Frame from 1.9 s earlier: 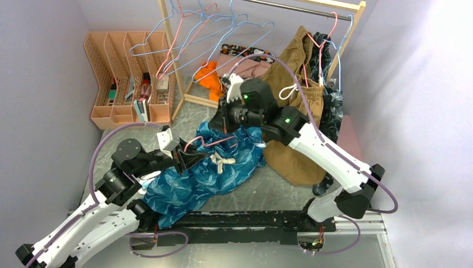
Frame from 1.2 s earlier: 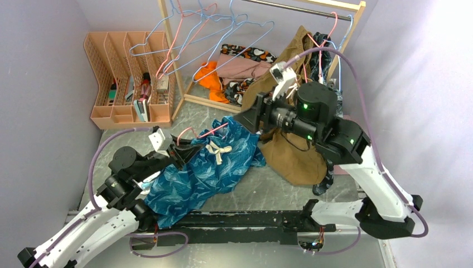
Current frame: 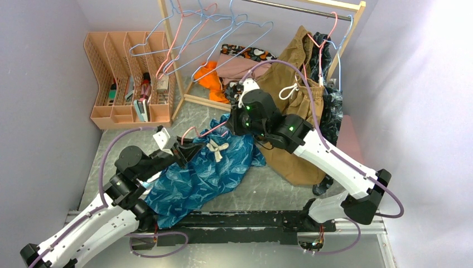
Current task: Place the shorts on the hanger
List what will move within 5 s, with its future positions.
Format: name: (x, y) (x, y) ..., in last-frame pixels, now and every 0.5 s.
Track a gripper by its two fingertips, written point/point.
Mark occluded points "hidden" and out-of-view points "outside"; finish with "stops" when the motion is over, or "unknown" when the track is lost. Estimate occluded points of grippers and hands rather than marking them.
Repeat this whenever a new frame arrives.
blue patterned shorts: (203, 168) (203, 164) (203, 160) (205, 156) (206, 154) (207, 155) (207, 155) (205, 130) (206, 150) (208, 161) (212, 170)
pink wire hanger: (204, 145) (203, 141) (205, 136) (202, 133) (196, 133) (196, 131) (197, 131) (191, 117) (203, 130) (207, 142) (209, 152)
robot's left gripper: (204, 141)/(204, 142) (202, 140)/(203, 141) (208, 128)/(208, 129) (205, 126)/(206, 127) (194, 131)/(194, 132) (197, 129)/(197, 130) (198, 129)/(198, 129) (189, 102)/(190, 104) (207, 130)/(207, 131) (206, 135)/(206, 136) (217, 151)/(217, 152)
robot's right gripper: (226, 124)/(229, 123) (225, 119)/(225, 119) (212, 118)/(212, 118) (211, 145)/(211, 145) (224, 143)/(228, 132) (220, 130)/(234, 119) (214, 127)/(228, 119) (231, 77)/(231, 77) (214, 113)/(214, 113) (207, 140)/(218, 130) (230, 141)/(239, 125)

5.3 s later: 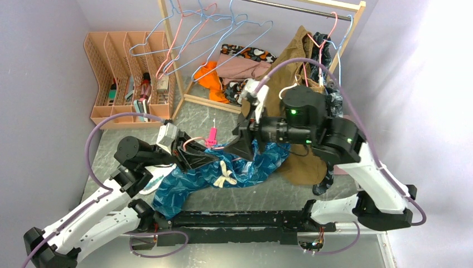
pink wire hanger: (211, 158) (212, 158) (217, 156) (221, 154) (230, 150) (234, 148) (237, 147) stops
robot's left gripper: (219, 156)/(219, 157) (219, 156)/(218, 158) (218, 157)/(218, 158) (208, 153)/(208, 157) (192, 145)/(194, 154) (177, 142)/(184, 153) (174, 149)/(180, 157) (173, 158)/(175, 159) (164, 155)/(165, 156) (149, 150)/(160, 160) (167, 128)/(179, 144)
robot's right gripper: (224, 149)/(232, 133) (208, 147)/(214, 131) (203, 142)/(203, 141) (214, 134)/(214, 134) (225, 129)/(225, 129) (227, 127)/(227, 127) (231, 126)/(231, 126) (231, 124)/(231, 123) stops

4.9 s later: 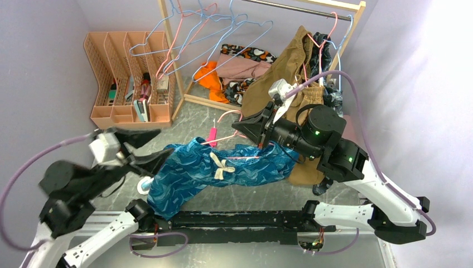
pink wire hanger: (237, 145) (237, 145) (236, 146) (236, 147) (238, 143) (239, 144) (240, 144) (239, 151) (237, 151) (232, 150) (222, 144)
robot's left gripper: (161, 129)/(174, 146) (191, 132)/(194, 139) (193, 134)/(198, 145) (195, 142)/(195, 142) (190, 147)/(190, 147) (200, 154)/(200, 154) (191, 148)/(197, 170) (169, 132)/(180, 156) (211, 133)/(214, 155) (223, 130)/(225, 149) (229, 136)/(230, 143)
robot's right gripper: (233, 122)/(234, 122) (232, 123)/(232, 123) (232, 123)/(232, 123) (231, 123)/(232, 123) (238, 117)/(238, 117) (236, 121)/(237, 120) (237, 121)/(238, 121) (236, 129)/(236, 129) (233, 131)/(233, 131) (227, 128)/(228, 128) (221, 127)/(221, 127)

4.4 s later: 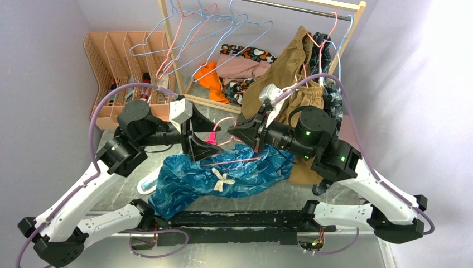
blue patterned shorts: (215, 178) (213, 172) (211, 167) (208, 162) (209, 163) (208, 162) (203, 153) (200, 154) (200, 164) (200, 175) (202, 179)
pink wire hanger: (234, 150) (223, 145) (213, 140) (203, 134) (202, 135) (202, 134) (193, 126) (194, 123) (194, 138) (194, 152) (198, 155)
robot's left gripper: (221, 130)/(223, 150) (229, 133)/(230, 144) (224, 139)/(225, 139) (203, 124)/(204, 125) (202, 126)/(203, 126) (203, 126)/(203, 126) (193, 103)/(193, 103) (203, 106)/(203, 107) (203, 118)/(203, 118) (203, 147)/(203, 147) (209, 148)/(209, 148)
robot's right gripper: (229, 128)/(229, 128) (222, 127)/(222, 127) (216, 131)/(223, 122) (242, 118)/(254, 112) (230, 119)/(243, 115) (235, 120)/(235, 120) (233, 93)/(233, 93) (222, 103)/(222, 103) (230, 121)/(241, 113) (231, 132)/(238, 115) (212, 155)/(213, 144)

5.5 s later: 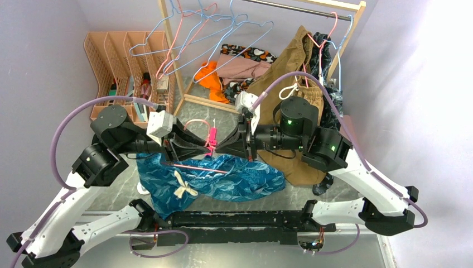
blue patterned shorts: (206, 181) (210, 183) (213, 182) (214, 180) (215, 178) (216, 180) (219, 176) (220, 172) (220, 172) (222, 169) (227, 163)
pink wire hanger: (202, 155) (204, 157) (206, 157) (210, 154) (214, 151) (211, 154) (218, 149) (224, 141) (223, 139) (225, 136) (229, 131)
robot's left gripper: (210, 145)/(210, 150) (204, 140)/(206, 161) (204, 153)/(204, 154) (208, 150)/(208, 150) (208, 149)/(208, 150) (207, 146)/(207, 154) (169, 126)/(179, 150) (179, 128)/(191, 136) (184, 129)/(195, 132) (193, 130)/(194, 130) (204, 125)/(204, 126)
robot's right gripper: (216, 148)/(216, 148) (218, 152)/(218, 151) (219, 149)/(219, 149) (213, 152)/(217, 136) (207, 149)/(209, 139) (204, 145)/(204, 145) (222, 138)/(222, 138) (225, 130)/(225, 129) (223, 130)/(223, 129) (223, 129)/(223, 129) (229, 122)/(229, 122)

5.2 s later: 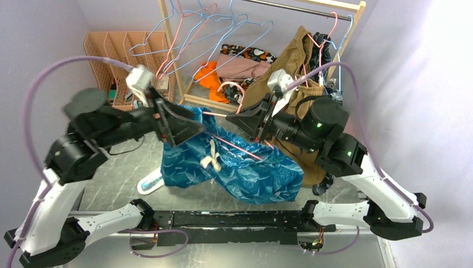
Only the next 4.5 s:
blue patterned shorts: (230, 161) (232, 153) (234, 152) (238, 150) (246, 164) (248, 172) (248, 175) stops
pink wire hanger: (231, 128) (241, 125) (249, 125) (260, 123) (258, 129) (247, 131) (239, 135) (242, 138) stops
robot's left gripper: (193, 114)/(204, 127) (21, 133)/(27, 200) (54, 112)/(69, 163) (87, 94)/(105, 130) (145, 87)/(161, 113) (173, 94)/(186, 108) (188, 101)/(198, 130) (222, 110)/(224, 140) (232, 119)/(230, 136) (233, 126)/(233, 130)
robot's right gripper: (227, 115)/(228, 115) (269, 106)/(269, 105) (242, 102)/(242, 102) (259, 103)/(260, 103) (256, 117)/(257, 116) (244, 114)/(245, 113) (236, 120)/(236, 120) (237, 126)/(237, 125) stops

